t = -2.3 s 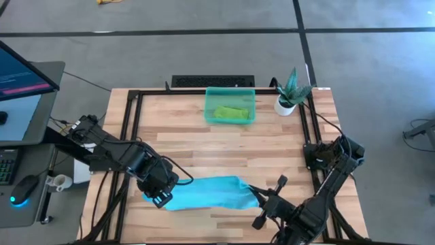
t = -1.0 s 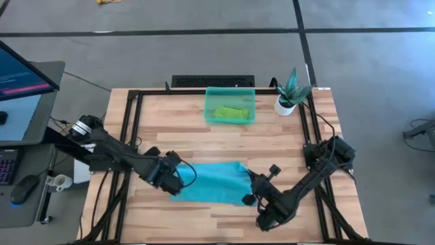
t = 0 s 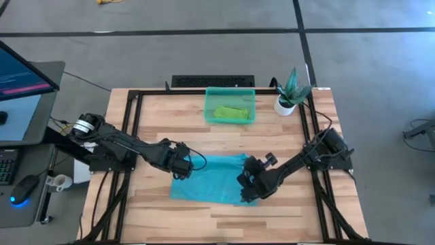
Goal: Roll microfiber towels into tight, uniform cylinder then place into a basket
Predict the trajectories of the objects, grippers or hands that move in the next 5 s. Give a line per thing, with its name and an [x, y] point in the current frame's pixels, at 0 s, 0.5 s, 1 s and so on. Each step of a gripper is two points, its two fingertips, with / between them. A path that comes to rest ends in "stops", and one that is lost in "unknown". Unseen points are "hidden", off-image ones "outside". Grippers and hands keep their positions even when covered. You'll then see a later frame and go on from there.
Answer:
robot's left gripper: [180, 158]/[180, 158] [179, 159]/[179, 159] [179, 159]/[179, 159] [179, 159]/[179, 159] [179, 160]/[179, 160] [179, 162]/[179, 162] [178, 167]/[178, 167] stops
robot's right gripper: [250, 162]/[251, 161] [253, 160]/[257, 157] [257, 156]/[262, 153] [253, 155]/[258, 150] [265, 146]/[271, 140] [262, 144]/[268, 140] [246, 148]/[250, 143] [242, 151]/[246, 146] [241, 148]/[246, 143] [238, 155]/[241, 150] [239, 155]/[242, 150]

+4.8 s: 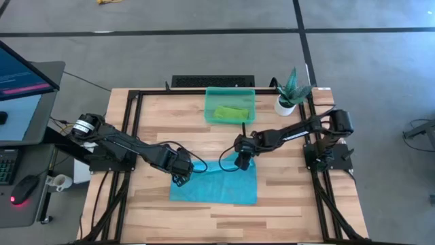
blue microfiber towel: [215, 179] [215, 177] [215, 176] [215, 176] [215, 176] [215, 177] [215, 177] [215, 176] [214, 176] [213, 167] [215, 172]
robot's left gripper: [178, 167]/[178, 167] [179, 167]/[179, 167] [182, 163]/[182, 163] [183, 163]/[183, 163] [183, 163]/[183, 163] [183, 163]/[183, 163] [183, 162]/[183, 162] [179, 155]/[179, 155] [180, 149]/[180, 149] [180, 140]/[180, 140] [180, 150]/[180, 150]
robot's right gripper: [239, 155]/[242, 150] [248, 149]/[252, 145] [254, 147]/[258, 142] [257, 151]/[261, 146] [248, 152]/[255, 144] [246, 150]/[251, 143] [249, 151]/[250, 150] [248, 155]/[248, 155] [252, 158]/[252, 157] [252, 149]/[253, 148] [253, 158]/[253, 158]

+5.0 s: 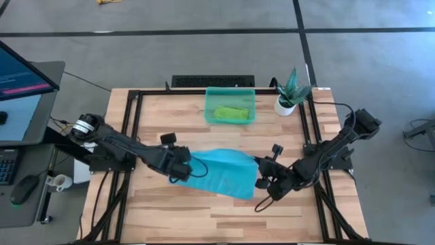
robot's left gripper: [180, 150]/[180, 150] [181, 141]/[181, 141] [184, 139]/[184, 139] [178, 144]/[178, 144] [175, 164]/[175, 164] [177, 167]/[177, 167] [174, 170]/[174, 170] [173, 172]/[172, 177] [172, 173]/[171, 180] [185, 170]/[185, 177] [200, 163]/[201, 169]
robot's right gripper: [253, 158]/[253, 158] [252, 155]/[252, 155] [251, 154]/[251, 154] [250, 162]/[250, 162] [249, 176]/[249, 175] [246, 182]/[246, 182] [245, 186]/[245, 186] [245, 191]/[246, 186] [243, 201]/[244, 192] [239, 192]/[240, 184] [245, 161]/[246, 156]

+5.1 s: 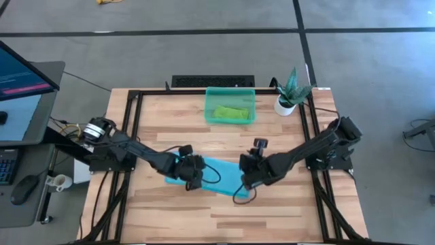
blue microfiber towel: [210, 175] [209, 174] [205, 164] [204, 160] [204, 162] [196, 164] stops
robot's left gripper: [200, 163]/[201, 169] [197, 159]/[199, 164] [193, 143]/[195, 148] [223, 161]/[224, 167] [230, 172]/[231, 178] [210, 195]/[209, 201] [195, 182]/[194, 186] [182, 164]/[182, 165] [189, 152]/[189, 153] [191, 144]/[191, 144] [192, 148]/[192, 148]
robot's right gripper: [246, 157]/[248, 152] [246, 152]/[248, 146] [250, 152]/[252, 147] [257, 148]/[260, 143] [256, 146]/[259, 141] [256, 145]/[259, 140] [256, 144]/[259, 139] stops

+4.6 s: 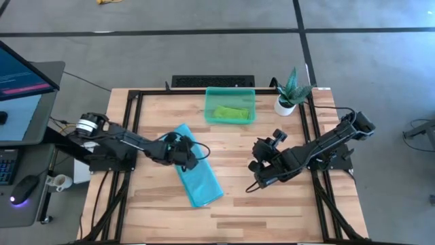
blue microfiber towel: [192, 165] [194, 165] [206, 173] [205, 178] [204, 178] [204, 178] [204, 178] [205, 177] stops
robot's left gripper: [191, 146]/[191, 146] [194, 149]/[194, 150] [213, 158]/[214, 159] [209, 160]/[209, 160] [191, 186]/[191, 186] [189, 200]/[189, 201] [190, 201]/[190, 209] [190, 215]/[188, 223] [197, 209]/[196, 216] [201, 211]/[201, 218] [204, 207]/[205, 214]
robot's right gripper: [254, 143]/[258, 138] [253, 141]/[257, 136] [253, 140]/[257, 136] [254, 143]/[257, 139] [241, 169]/[243, 163] [229, 197]/[229, 190] [222, 208]/[221, 201] [221, 213]/[217, 203] [220, 214]/[216, 204] [229, 221]/[224, 212] [230, 216]/[225, 208]

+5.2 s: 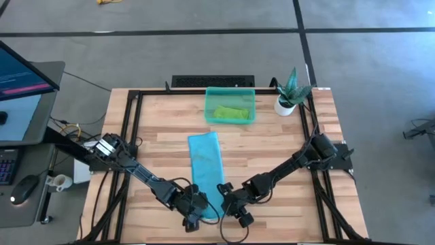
robot's left gripper: [202, 209]/[203, 216] [196, 213]/[195, 221] [197, 212]/[195, 219] [200, 211]/[198, 217] [201, 212]/[201, 212] [199, 218]/[199, 218] [193, 218]/[193, 218] [195, 186]/[195, 186] [198, 168]/[198, 168] [198, 167]/[198, 167] [195, 165]/[196, 169]
robot's right gripper: [230, 215]/[225, 208] [229, 213]/[226, 208] [229, 213]/[226, 208] [228, 212]/[227, 209] [228, 211]/[228, 211] [230, 220]/[230, 220] [228, 221]/[228, 221] [225, 182]/[225, 182] [227, 168]/[227, 168] [227, 166]/[227, 166] [227, 162]/[227, 162]

